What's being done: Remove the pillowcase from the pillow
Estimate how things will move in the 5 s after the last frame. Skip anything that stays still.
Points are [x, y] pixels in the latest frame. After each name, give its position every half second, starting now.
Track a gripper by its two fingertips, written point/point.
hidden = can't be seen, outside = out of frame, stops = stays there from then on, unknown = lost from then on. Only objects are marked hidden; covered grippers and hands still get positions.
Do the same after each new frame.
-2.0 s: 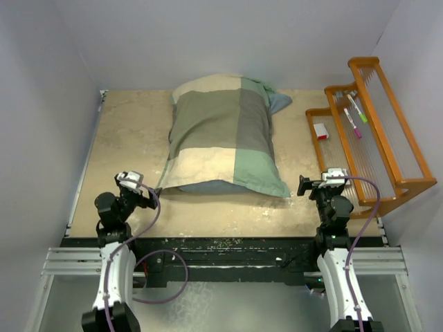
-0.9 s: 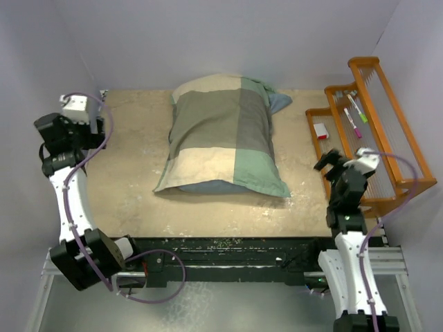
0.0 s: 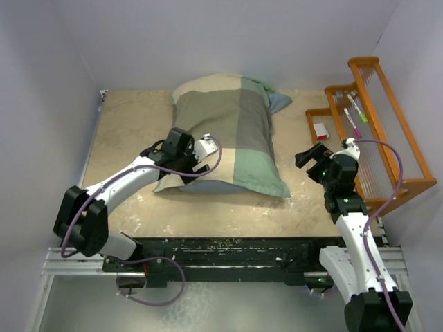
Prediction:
patchwork green and blue pillowcase: [221, 137] [221, 138] [219, 139] [199, 147] [191, 152] [189, 153] [182, 153] [158, 160] [157, 160] [162, 159] [199, 157]
robot's left gripper: [182, 155]/[194, 176] [204, 173]/[209, 196] [214, 181]/[214, 181] [121, 168]/[132, 187] [192, 138]/[203, 160] [213, 152]/[226, 170] [203, 168]/[204, 172] [165, 156]/[170, 181] [196, 159]/[202, 181] [198, 153]/[198, 153] [209, 97]/[209, 97]
robot's right gripper: [297, 155]/[315, 168] [276, 167]/[298, 176] [283, 171]/[305, 182] [266, 169]/[289, 178] [257, 166]/[280, 175] [268, 169]/[290, 180] [270, 170]/[291, 182] [263, 168]/[284, 179] [266, 168]/[287, 180] [271, 169]/[291, 181] [262, 161]/[284, 169]

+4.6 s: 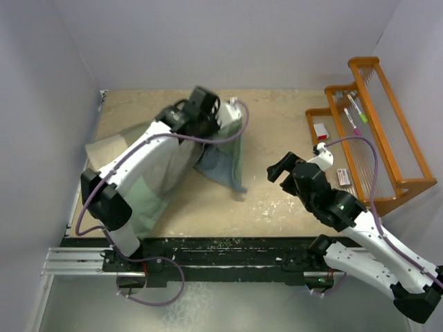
patchwork green and blue pillowcase: [164, 160] [213, 156] [249, 152] [245, 149] [236, 138] [233, 139] [239, 143] [241, 152] [230, 166] [227, 154] [225, 142]
white and yellow pillow: hidden hidden hidden hidden hidden hidden hidden hidden [259, 157] [250, 154] [240, 151]
robot's left gripper: [206, 130]/[207, 130] [206, 116]/[206, 117] [212, 138]/[212, 139] [209, 142]/[209, 142] [194, 118]/[194, 118] [197, 126]/[197, 126] [199, 131]/[199, 132] [218, 171]/[218, 171] [205, 184]/[205, 184] [199, 178]/[199, 178] [194, 112]/[194, 113]
robot's right gripper: [269, 169]/[290, 179] [263, 159]/[285, 166] [275, 148]/[286, 150] [285, 124]/[286, 124] [280, 139]/[289, 141] [275, 131]/[283, 132] [297, 132]/[297, 132] [277, 60]/[278, 60] [221, 79]/[234, 79] [260, 80]/[287, 87] [292, 101]/[319, 106]

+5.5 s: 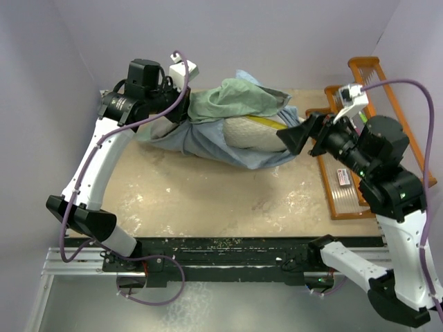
patchwork green and blue pillowcase: [218, 127] [219, 131] [213, 132] [207, 131] [199, 137] [193, 140] [206, 140] [195, 148] [192, 158] [194, 153] [190, 155]
white and yellow pillow: [242, 133] [241, 140] [233, 143] [231, 137] [234, 132] [227, 126] [245, 122] [226, 149] [227, 162] [226, 153] [220, 159]
robot's left gripper: [194, 113]/[194, 113] [194, 117]/[194, 117] [192, 118]/[192, 118] [192, 123]/[193, 123] [194, 131]/[194, 131] [182, 115]/[193, 137] [164, 87]/[182, 123] [189, 99]/[204, 125] [200, 127]/[201, 128] [195, 125]/[196, 127] [189, 131]/[190, 134]
robot's right gripper: [278, 130]/[302, 126] [255, 143]/[274, 129] [237, 154]/[256, 135] [244, 150]/[268, 130] [232, 154]/[251, 132] [227, 123]/[227, 123] [240, 107]/[241, 106] [218, 120]/[218, 120] [214, 146]/[230, 136] [259, 171]/[284, 165] [270, 170]/[292, 170]

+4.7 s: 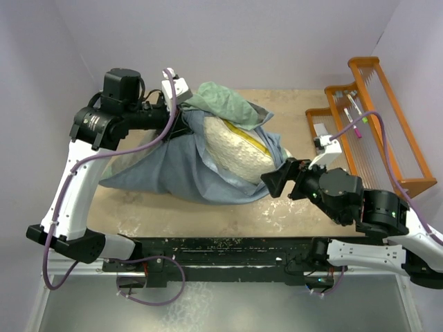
patchwork green and blue pillowcase: [192, 154] [189, 157] [186, 165] [184, 174] [186, 167] [190, 167] [191, 169] [189, 168] [189, 171] [190, 173] [191, 161]
white and yellow pillow: [224, 154] [218, 162] [216, 171] [213, 180] [216, 171] [219, 171] [218, 169] [217, 163] [217, 166] [217, 168] [204, 158]
robot's left gripper: [193, 127]/[194, 129] [184, 134]/[185, 136] [175, 144]/[175, 146] [175, 149]/[175, 152] [184, 131]/[185, 133] [186, 130]/[187, 133] [183, 130]/[184, 132] [183, 128]/[184, 130] [184, 137]/[185, 139] [177, 123]/[187, 151] [157, 83]/[176, 122]
robot's right gripper: [263, 174]/[288, 172] [264, 164]/[279, 164] [274, 158]/[274, 158] [281, 172]/[282, 172] [265, 171]/[276, 171] [271, 145]/[293, 136] [244, 159]/[263, 142] [244, 165]/[262, 148] [248, 168]/[269, 152] [244, 161]/[244, 160] [232, 131]/[233, 131]

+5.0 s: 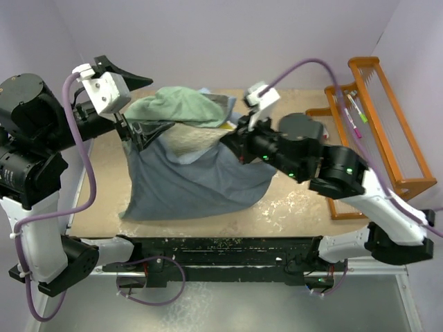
patchwork green and blue pillowcase: [191, 160] [181, 166] [184, 166] [187, 165] [194, 173] [222, 185] [252, 159] [225, 154] [210, 154] [203, 156] [198, 158]
white and yellow pillow: [202, 158] [192, 161] [199, 160] [206, 160] [220, 158] [236, 153] [241, 127] [199, 135] [185, 135] [180, 131] [177, 126]
robot's left gripper: [155, 80]/[176, 119] [172, 100]/[184, 134] [176, 112]/[180, 121] [163, 93]/[163, 94] [139, 95]/[139, 95] [139, 128]/[161, 145] [152, 72]/[173, 104] [167, 105]/[178, 138] [173, 129]/[173, 130] [170, 85]/[170, 87] [176, 84]/[176, 85]
robot's right gripper: [223, 134]/[224, 134] [205, 136]/[206, 136] [213, 141]/[214, 141] [227, 151]/[228, 150] [269, 152]/[269, 151] [294, 134]/[295, 134] [250, 101]/[251, 101] [183, 120]/[184, 120] [182, 134]/[203, 123] [242, 125]/[268, 123] [205, 151]/[229, 142]

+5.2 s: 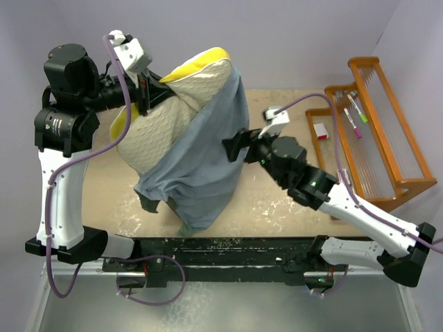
patchwork green and blue pillowcase: [199, 158] [203, 164] [207, 172] [201, 190] [197, 158] [209, 159] [214, 161] [212, 162] [228, 168] [240, 176] [241, 178]
white and yellow pillow: [178, 127] [180, 130] [181, 131] [182, 129] [177, 90] [208, 144] [216, 166] [223, 170] [262, 160] [278, 154] [277, 149]
robot's left gripper: [178, 86]/[178, 87] [181, 94]/[182, 95] [176, 98]/[177, 99] [166, 80]/[167, 81] [161, 35]/[162, 36] [221, 117]/[222, 118] [229, 144]/[229, 145] [225, 132]/[226, 161] [172, 122]/[182, 146] [192, 177]/[195, 199] [198, 173]/[202, 191]
robot's right gripper: [224, 140]/[249, 135] [233, 128]/[240, 127] [255, 141]/[255, 141] [263, 175]/[263, 175] [262, 140]/[283, 142] [249, 110]/[276, 91] [225, 152]/[245, 123] [240, 148]/[243, 144] [303, 137]/[304, 137] [313, 133]/[314, 133] [320, 125]/[321, 125]

